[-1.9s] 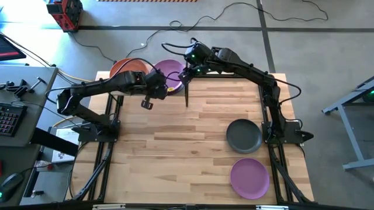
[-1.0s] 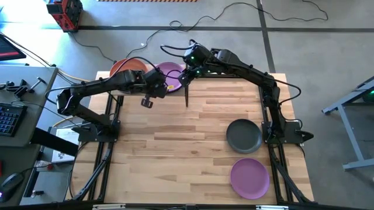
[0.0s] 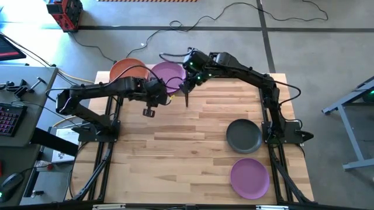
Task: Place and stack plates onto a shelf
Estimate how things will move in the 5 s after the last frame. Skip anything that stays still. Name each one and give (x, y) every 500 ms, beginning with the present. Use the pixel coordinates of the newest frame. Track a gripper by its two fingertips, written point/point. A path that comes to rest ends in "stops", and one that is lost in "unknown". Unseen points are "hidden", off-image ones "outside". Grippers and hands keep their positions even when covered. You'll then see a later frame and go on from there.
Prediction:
purple plate: (250, 178) (250, 178) (250, 178) (250, 178) (250, 178) (250, 178) (250, 179) (240, 174) (224, 165) (209, 143) (194, 126)
robot's left gripper: (160, 97)/(160, 100) (158, 109)/(157, 112) (158, 121)/(157, 124) (158, 123)/(158, 126) (158, 123)/(158, 126) (158, 123)/(158, 126) (158, 123)/(158, 126) (158, 123)/(158, 126) (158, 122)/(159, 124) (157, 117)/(159, 121) (155, 116)/(158, 118)
robot's right gripper: (183, 86)/(187, 83) (195, 118)/(199, 113) (205, 152)/(210, 148) (221, 177)/(228, 175) (227, 187)/(233, 186) (231, 185)/(237, 184) (232, 186)/(235, 185) (226, 191)/(226, 191) (210, 179)/(210, 179) (205, 154)/(205, 154) (200, 141)/(200, 141)

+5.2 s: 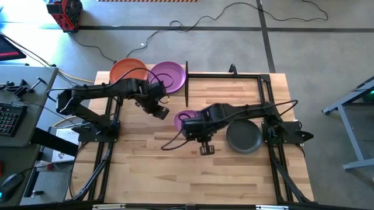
purple plate: (189, 124) (184, 119) (184, 115) (185, 111) (186, 108) (180, 102) (173, 90) (168, 78) stops
robot's left gripper: (157, 114)/(160, 116) (164, 110)/(167, 111) (165, 110)/(169, 110) (166, 109)/(168, 110) (170, 106)/(170, 106) (166, 102)/(166, 102) (160, 85)/(160, 85) (149, 73)/(149, 73) (148, 72)/(149, 72) (150, 70)/(152, 70) (149, 72)/(152, 72)
robot's right gripper: (199, 138)/(199, 138) (198, 133)/(198, 133) (197, 125)/(197, 125) (195, 122)/(195, 122) (196, 122)/(196, 121) (198, 119)/(196, 114) (201, 117)/(199, 111) stops

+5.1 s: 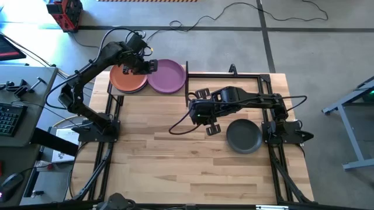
robot's left gripper: (148, 73)/(151, 73) (146, 75)/(149, 75) (137, 75)/(141, 75) (132, 77)/(135, 77) (135, 78)/(138, 79) (137, 79)/(137, 79) (134, 78)/(134, 78) (129, 78)/(129, 78) (128, 79)/(128, 79) (128, 80)/(128, 80) (126, 76)/(126, 76)
robot's right gripper: (201, 117)/(199, 111) (200, 117)/(199, 111) (196, 111)/(195, 105) stops

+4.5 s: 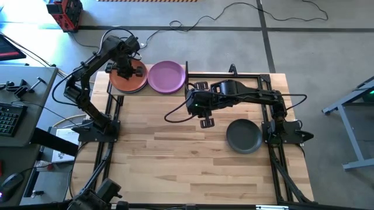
dark gray plate: (244, 136) (244, 136) (244, 136) (244, 136) (244, 136) (244, 136) (244, 136) (244, 136) (237, 131) (221, 114) (205, 79)
robot's left gripper: (128, 80)/(128, 80) (126, 76)/(126, 76) (137, 84)/(137, 84) (144, 107)/(144, 107) (143, 122)/(143, 122) (141, 131)/(141, 131) (144, 133)/(144, 133) (144, 132)/(144, 132) (145, 132)/(145, 132) (145, 130)/(145, 130) (152, 126)/(152, 126)
robot's right gripper: (196, 110)/(195, 104) (196, 110)/(195, 104) (200, 117)/(202, 112) (212, 139)/(216, 135) (223, 152)/(227, 148) (224, 149)/(227, 146) (232, 150)/(236, 147) (234, 149)/(234, 149) (228, 145)/(228, 145) (212, 132)/(212, 132) (201, 98)/(201, 98)

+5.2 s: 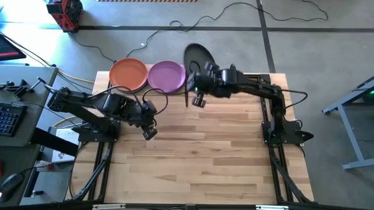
dark gray plate: (200, 62) (176, 54) (162, 66) (164, 68) (165, 70) (166, 72) (165, 75) (167, 72) stops
robot's left gripper: (154, 123)/(154, 123) (143, 129)/(143, 129) (143, 130)/(143, 130) (145, 129)/(145, 129) (145, 129)/(145, 129) (145, 129)/(145, 129) (145, 130)/(145, 130) (145, 130)/(145, 130) (142, 119)/(142, 119) (136, 124)/(136, 124) (137, 137)/(137, 137)
robot's right gripper: (198, 84)/(198, 84) (185, 73)/(185, 73) (179, 79)/(179, 79) (181, 85)/(181, 85) (181, 83)/(181, 83) (181, 83)/(181, 83) (179, 85)/(177, 83) (179, 84)/(178, 82) (190, 94)/(189, 91) (192, 105)/(192, 104) (193, 111)/(194, 110)

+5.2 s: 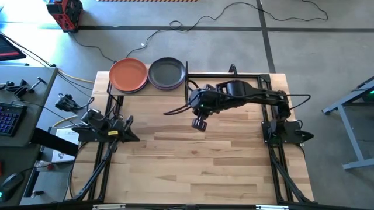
robot's left gripper: (140, 140)/(140, 140) (140, 142)/(140, 142) (142, 139)/(142, 139) (142, 139)/(142, 139) (142, 139)/(142, 139) (142, 139)/(142, 139) (142, 139)/(142, 139) (142, 139)/(142, 139) (145, 130)/(145, 130) (147, 120)/(147, 120) (147, 118)/(147, 118)
robot's right gripper: (193, 111)/(194, 110) (210, 96)/(210, 96) (262, 80)/(263, 79) (243, 115)/(243, 114) (237, 134)/(237, 133) (236, 140)/(235, 139) (235, 146)/(235, 145) (235, 146)/(235, 145) (239, 134)/(238, 133) (235, 119)/(235, 118) (235, 118)/(235, 117)

